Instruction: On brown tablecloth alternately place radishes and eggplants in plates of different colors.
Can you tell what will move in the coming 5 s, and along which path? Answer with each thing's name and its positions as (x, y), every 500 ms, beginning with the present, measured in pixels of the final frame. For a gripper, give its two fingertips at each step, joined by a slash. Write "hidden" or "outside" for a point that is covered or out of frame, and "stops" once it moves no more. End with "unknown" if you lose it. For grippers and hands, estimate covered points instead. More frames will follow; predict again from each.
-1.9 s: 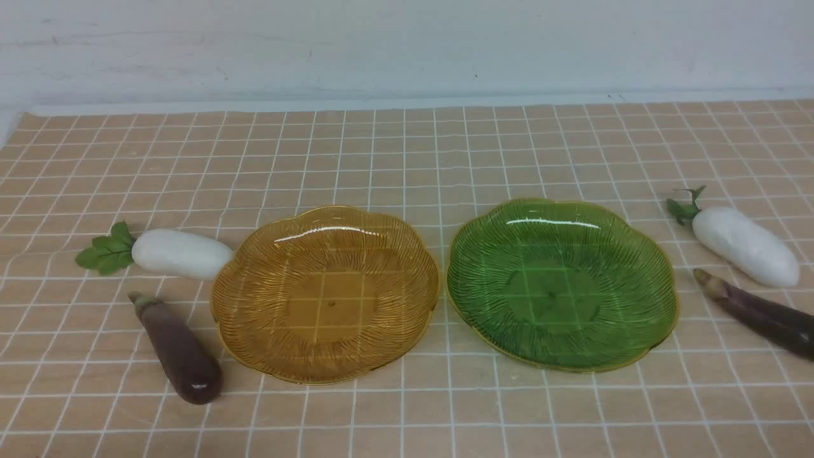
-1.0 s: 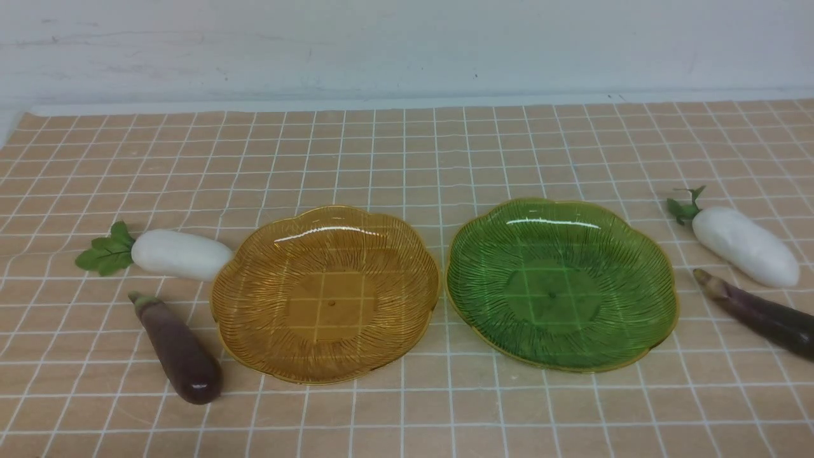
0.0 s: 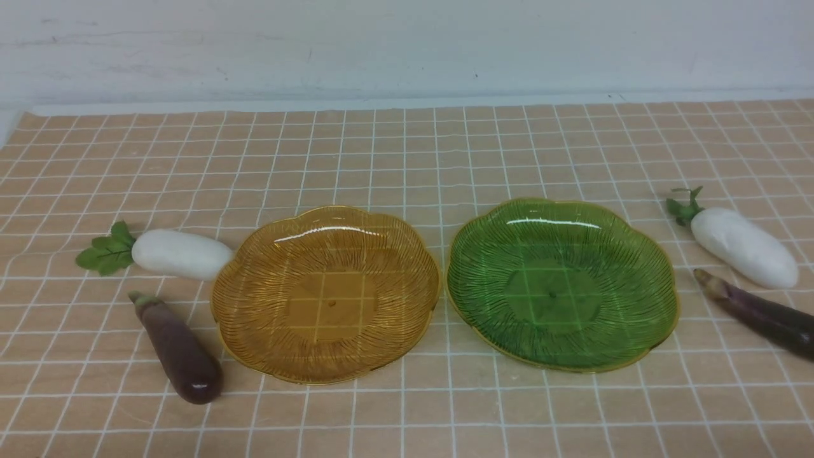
slender dark purple eggplant: (766, 316) (766, 316) (766, 316) (766, 315) (768, 314) (773, 257) (485, 184) (349, 273) (301, 295) (312, 290) (309, 292)
robot's right gripper: outside outside outside (777, 317)/outside (775, 352)/outside (766, 280)/(804, 269) (403, 236)/(433, 228) (351, 266)/(397, 241) (679, 126)/(680, 126) (734, 229)/(788, 218) (719, 277)/(771, 264)

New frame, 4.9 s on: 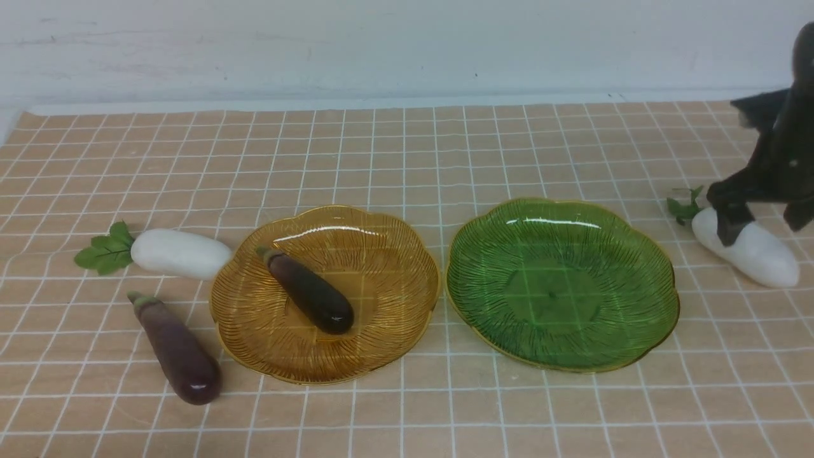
white radish with green leaves: (740, 243) (749, 214) (652, 236) (574, 255) stops
plump purple eggplant with green stem: (178, 350) (178, 350) (178, 350) (178, 350) (178, 350) (178, 350) (178, 350) (178, 350) (173, 356) (182, 347) (248, 282)
robot's left gripper: outside outside outside outside outside (69, 404)/(69, 404) (208, 372)/(212, 370) (101, 332)/(153, 311) (135, 333)/(181, 310) (153, 358)/(186, 343) (236, 259)/(260, 248)
robot's right gripper: (717, 276)/(775, 262) (722, 211)/(769, 207) (597, 230)/(640, 224) (578, 268)/(637, 246) (653, 252)/(676, 246) outside outside outside (811, 368)/(811, 368) (810, 367)/(810, 367) (804, 365)/(804, 365)

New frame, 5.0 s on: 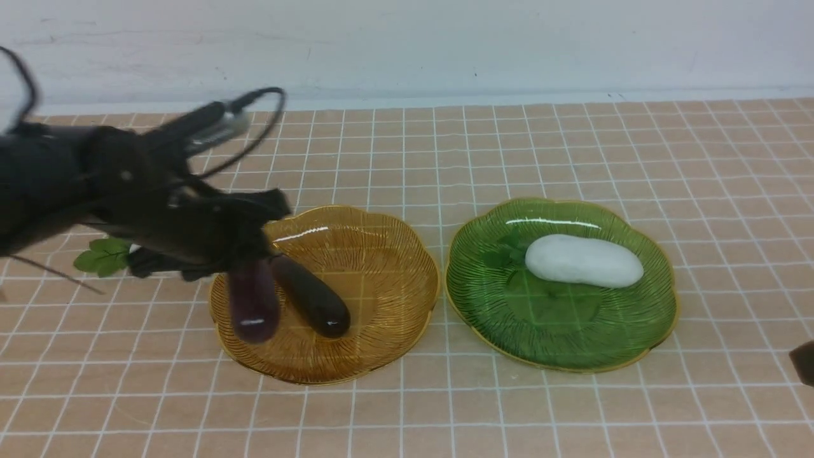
slender dark purple eggplant: (307, 293) (335, 266) (342, 268) (337, 282) stops
plump purple eggplant with green stem: (248, 282) (270, 302) (280, 310) stops
white radish with green leaves: (163, 253) (163, 253) (163, 253) (164, 251) (179, 226) (210, 171) (299, 169) (476, 250) (579, 297) stops
robot's left gripper: (236, 259)/(260, 248) (262, 273)/(312, 249) (161, 253)/(164, 251) (160, 260)/(193, 229) (173, 276)/(207, 232) (167, 178)/(191, 156) (535, 239)/(570, 224) (559, 259)/(614, 239) (527, 154)/(534, 150) (520, 150)/(520, 150) (520, 155)/(520, 155)
robot's right gripper: (804, 365)/(804, 365) (801, 364)/(801, 364) (799, 361)/(799, 361) (796, 352)/(796, 352) (791, 341)/(791, 341) (790, 339)/(790, 339) outside outside outside outside outside

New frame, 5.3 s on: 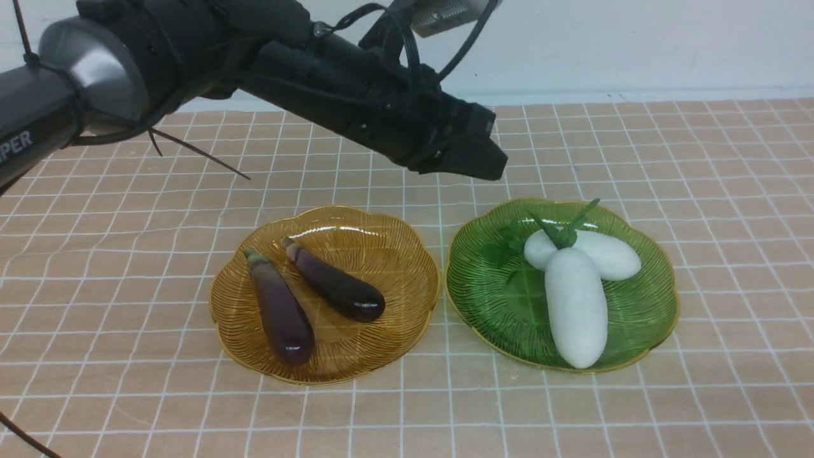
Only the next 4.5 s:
robot's left gripper: (511, 166)/(511, 166) (416, 218)/(416, 218) (221, 265)/(221, 265) (220, 387)/(220, 387) (214, 452)/(214, 452) (135, 407)/(135, 407) outside stops

